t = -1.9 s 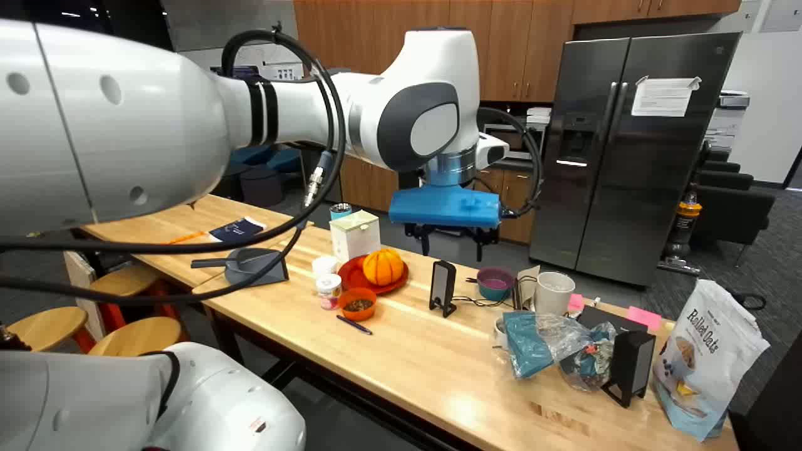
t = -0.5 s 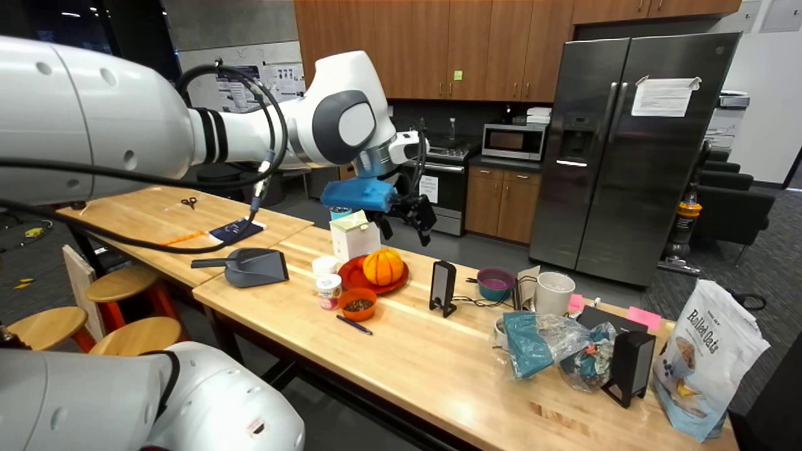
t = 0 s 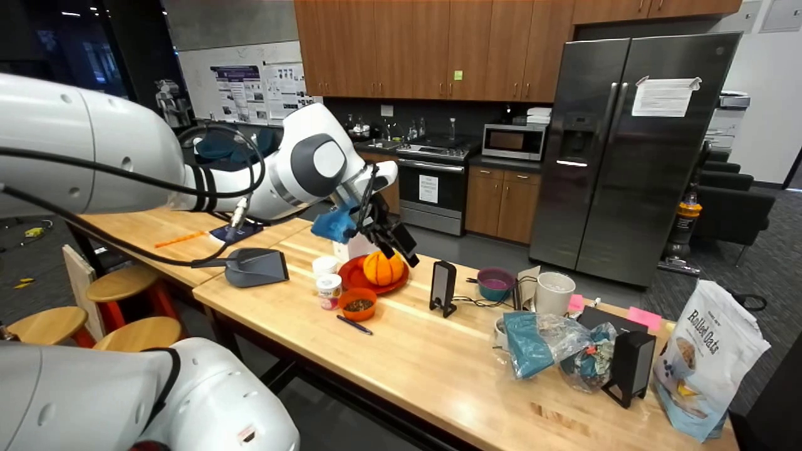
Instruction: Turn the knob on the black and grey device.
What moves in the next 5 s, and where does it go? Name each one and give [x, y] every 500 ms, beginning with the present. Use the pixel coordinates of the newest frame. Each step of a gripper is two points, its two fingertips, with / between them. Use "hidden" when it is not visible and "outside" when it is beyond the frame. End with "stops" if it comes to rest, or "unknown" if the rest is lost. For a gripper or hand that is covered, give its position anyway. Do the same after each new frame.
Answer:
gripper: [416, 266]/[394, 259] [417, 277]/[399, 271] [402, 284]/[398, 272] [396, 296]/[403, 282] [398, 286]/[405, 271] [420, 252]/[417, 243] [429, 245]/[420, 245] [429, 246]/[420, 245] [418, 223]/[411, 227] [422, 219]/[414, 233] [438, 262]/[430, 272]

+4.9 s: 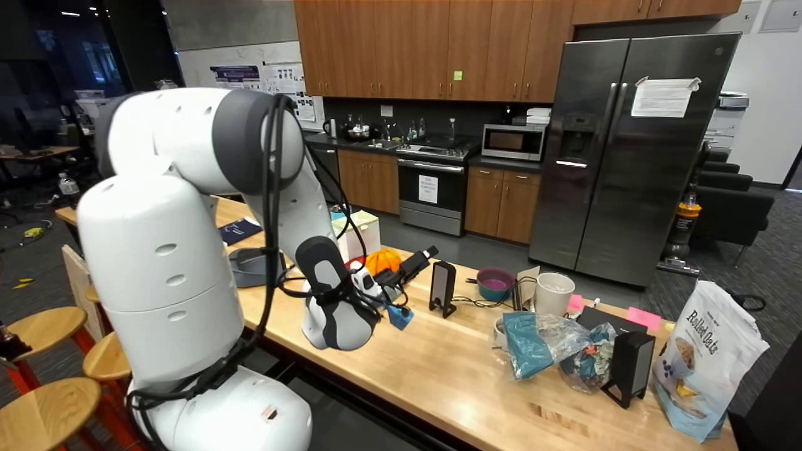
gripper: [436, 248]/[428, 259] [438, 270]/[430, 280] [425, 261]/[415, 273] [401, 268]/[393, 282] [399, 270]/[392, 285] [361, 275]/[355, 293] [381, 278]/[376, 296] [403, 277]/[398, 296] [412, 274]/[408, 295] [428, 276]/[424, 297] [418, 279]/[416, 302]

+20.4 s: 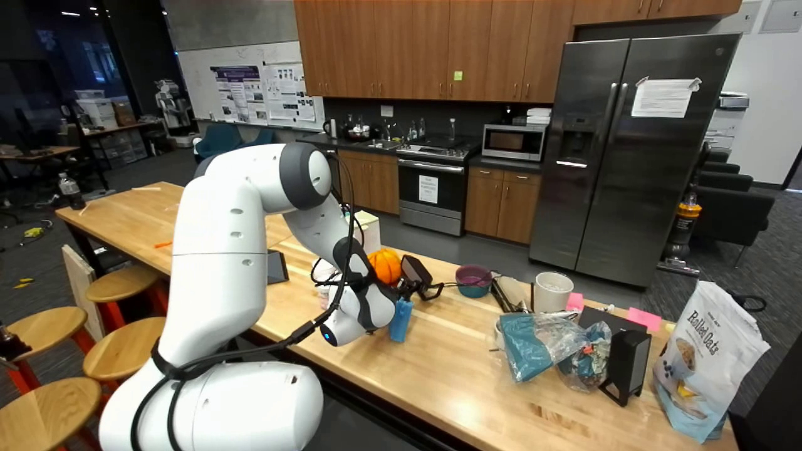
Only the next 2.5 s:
black and grey speaker: [420, 277] [406, 271] stops
black and grey speaker: [627, 366] [605, 355] [586, 346] stops
teal and purple bowl: [472, 282] [459, 278] [450, 276] stops
clear and teal plastic bag: [554, 348] [538, 343] [524, 340] stops
black metal tongs: [505, 299] [496, 297] [485, 296] stops
gripper: [418, 281]/[417, 285] [403, 277]/[402, 280] [390, 271]/[387, 277] [401, 267]/[396, 284] [410, 262]/[407, 282] [400, 251]/[401, 273]

